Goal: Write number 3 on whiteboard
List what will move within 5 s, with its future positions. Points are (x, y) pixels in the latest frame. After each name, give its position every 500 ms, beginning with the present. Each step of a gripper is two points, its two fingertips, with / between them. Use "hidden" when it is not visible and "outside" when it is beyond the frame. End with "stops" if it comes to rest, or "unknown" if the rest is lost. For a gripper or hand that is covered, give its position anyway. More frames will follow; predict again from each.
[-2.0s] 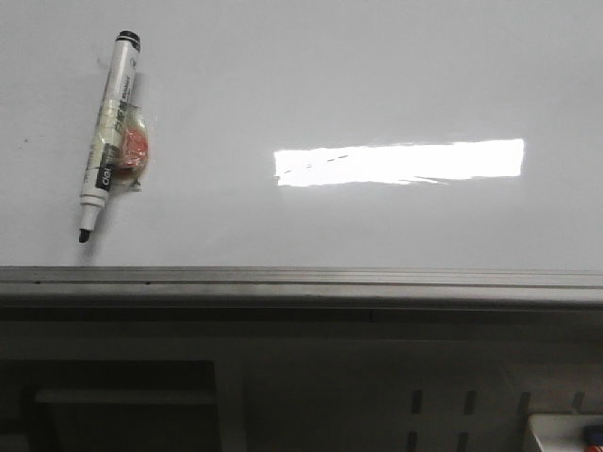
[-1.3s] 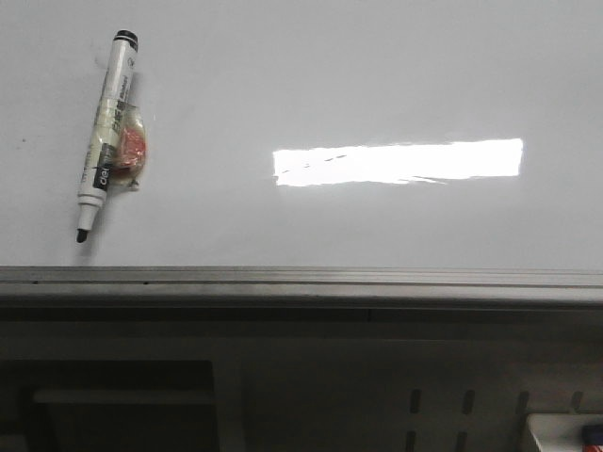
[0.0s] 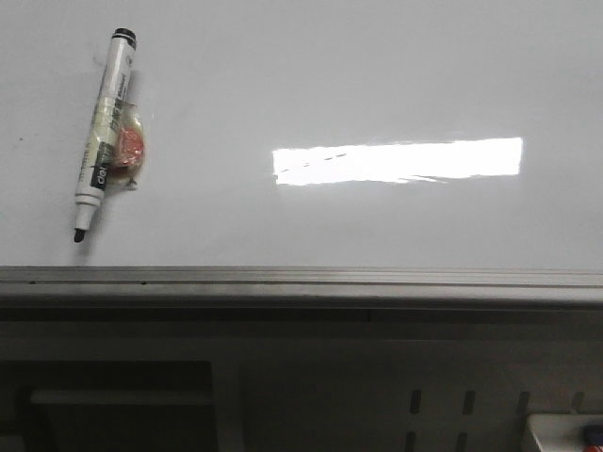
white marker with taped red magnet: (108, 132) (108, 132) (108, 132) (108, 132) (109, 132) (155, 102) (270, 27) (293, 13) (293, 15) (290, 44) (280, 74)
left gripper: outside outside (21, 121)/(0, 141) (109, 172)/(42, 188) (114, 196)/(70, 206) (147, 188)/(121, 176) (225, 130)/(216, 78) (236, 123)/(233, 61) (235, 124)/(232, 63) (215, 147)/(219, 83) (197, 167)/(207, 102)
right gripper: outside outside outside outside outside outside outside outside outside (259, 14)/(306, 42) (263, 51)/(302, 75)

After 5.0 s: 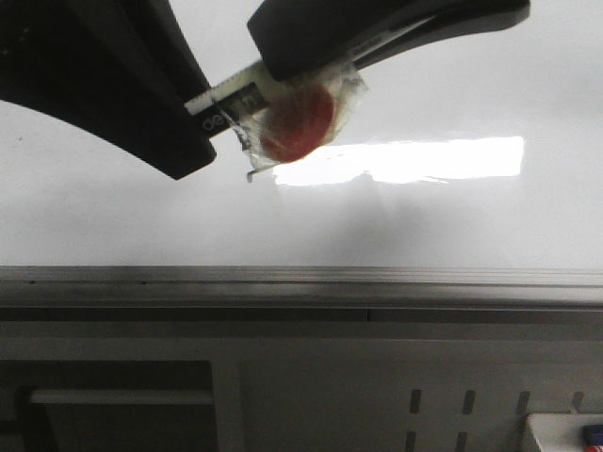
white marker with taped red magnet: (280, 74) (265, 72) (253, 60) (278, 24) (329, 7) (360, 34) (382, 76) (400, 93) (426, 107) hidden hidden
left gripper: (197, 167)/(207, 102) (204, 180)/(224, 77) outside outside outside outside outside outside outside outside outside
right gripper: (263, 52)/(301, 75) (244, 43)/(287, 72) (228, 31)/(274, 59) (258, 8)/(290, 23) outside (349, 23)/(371, 31) (366, 64)/(391, 73) (383, 79)/(408, 90) (410, 93)/(435, 102) outside outside

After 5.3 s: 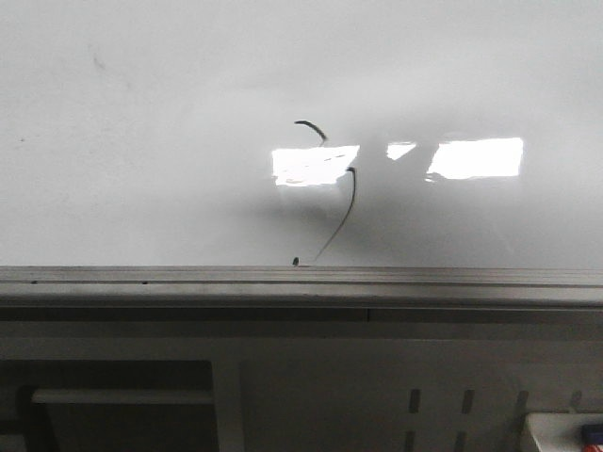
white marker with taped red magnet: hidden hidden hidden hidden hidden hidden hidden (186, 31) (189, 59) (191, 61) (174, 73)
left gripper: outside outside outside outside outside outside outside (211, 85)/(179, 98) (222, 120)/(189, 130) (228, 122)/(194, 133) (240, 118)/(199, 134)

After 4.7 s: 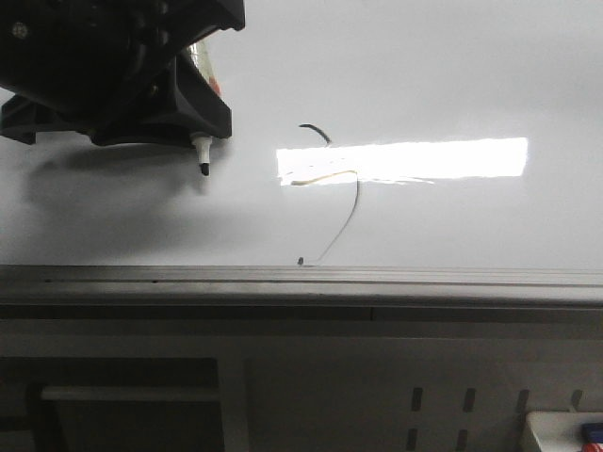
white marker with taped red magnet: (192, 62) (162, 80) (173, 89) (174, 89) (176, 87) (175, 83) stops
left gripper: (230, 123)/(196, 134) (248, 115)/(202, 135) (269, 105)/(196, 139) (261, 95)/(174, 138) (218, 61)/(129, 109) (171, 19)/(91, 59) outside outside outside outside outside

